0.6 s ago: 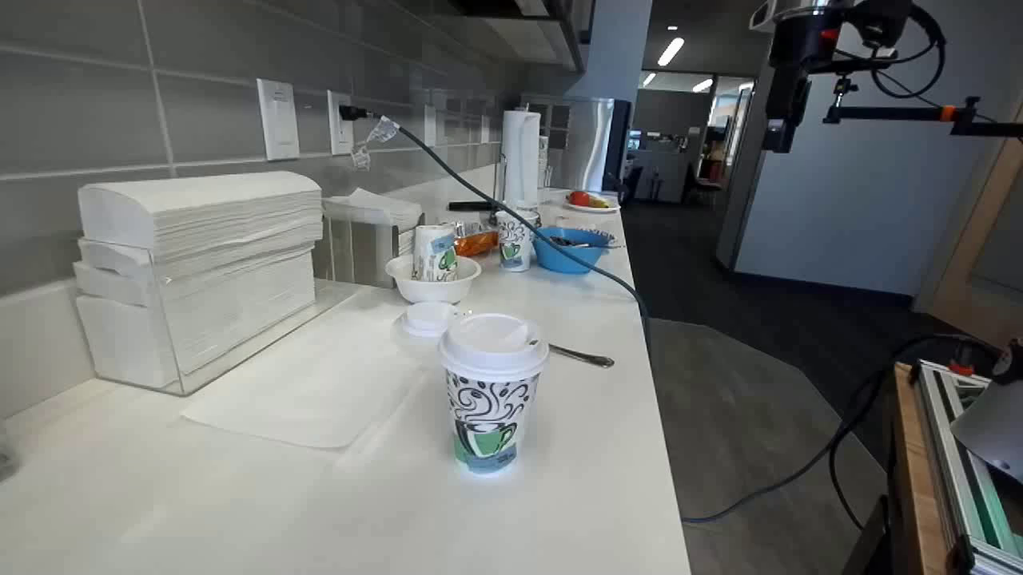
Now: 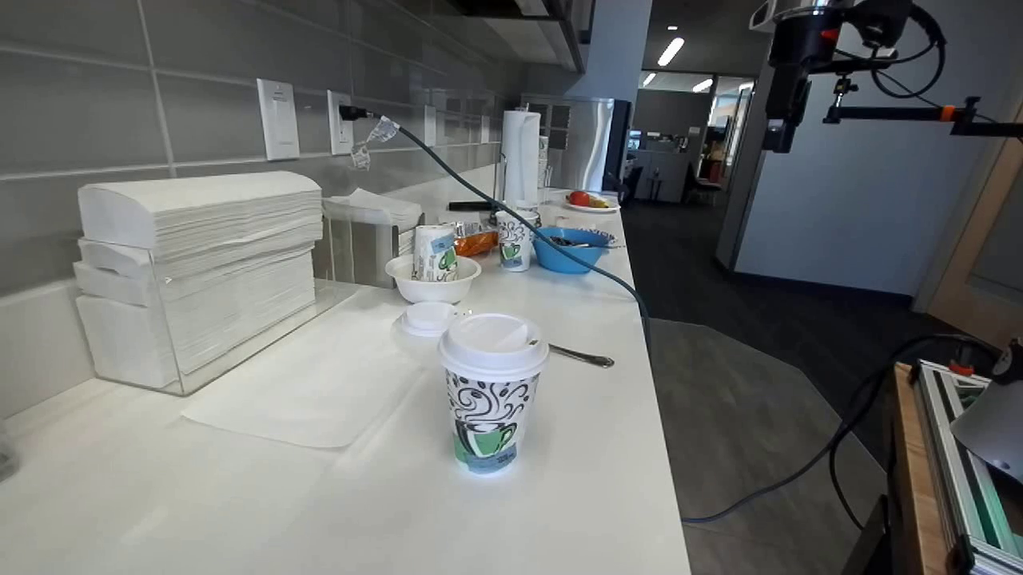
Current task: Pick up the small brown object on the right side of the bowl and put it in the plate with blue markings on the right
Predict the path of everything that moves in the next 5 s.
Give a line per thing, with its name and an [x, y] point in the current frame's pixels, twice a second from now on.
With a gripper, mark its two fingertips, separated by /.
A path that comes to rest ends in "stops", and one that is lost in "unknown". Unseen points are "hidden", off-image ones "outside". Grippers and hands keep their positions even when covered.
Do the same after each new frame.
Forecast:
gripper: [780, 153]/[772, 151] [780, 153]/[771, 151] [763, 162]/[734, 156] [713, 164]/[674, 155] [657, 169]/[617, 161] [634, 186]/[597, 175] [625, 193]/[589, 182] [620, 204]/[586, 194] [603, 222]/[570, 213] [592, 223]/[560, 215] [580, 232]/[548, 223]

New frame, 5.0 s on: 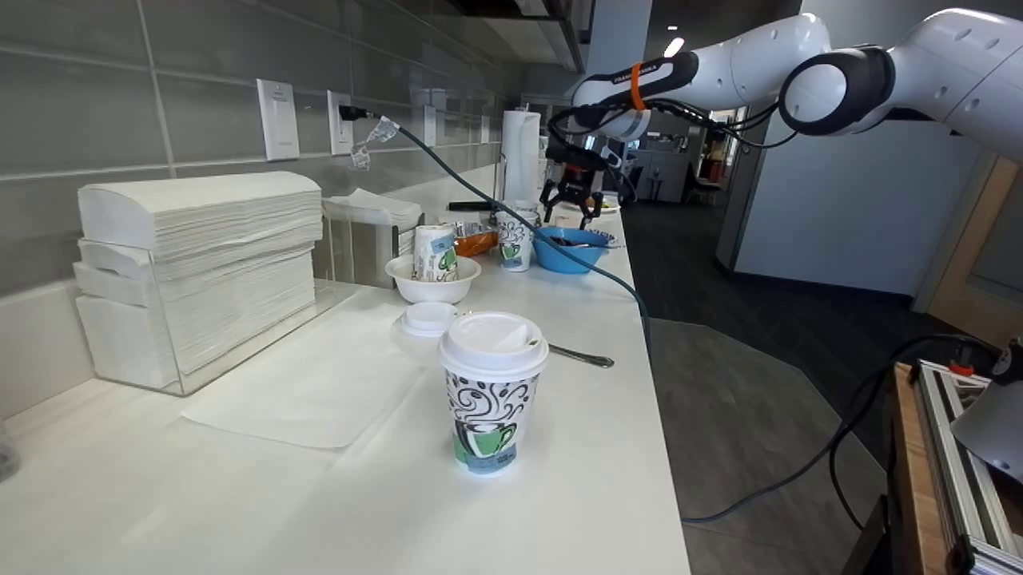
small brown object: [559, 220] [559, 220] [559, 220] [559, 220] [559, 221] [559, 222] [560, 221] [569, 219] [582, 225] hidden hidden
gripper: [580, 232]/[548, 223] [574, 239]/[543, 229] [574, 246]/[542, 236] [564, 251]/[548, 246] [561, 252]/[550, 248] [557, 250]/[555, 250] [555, 231]/[553, 230] [573, 219]/[570, 218] [593, 222]/[579, 219] [592, 193]/[559, 187] [584, 171]/[550, 166]

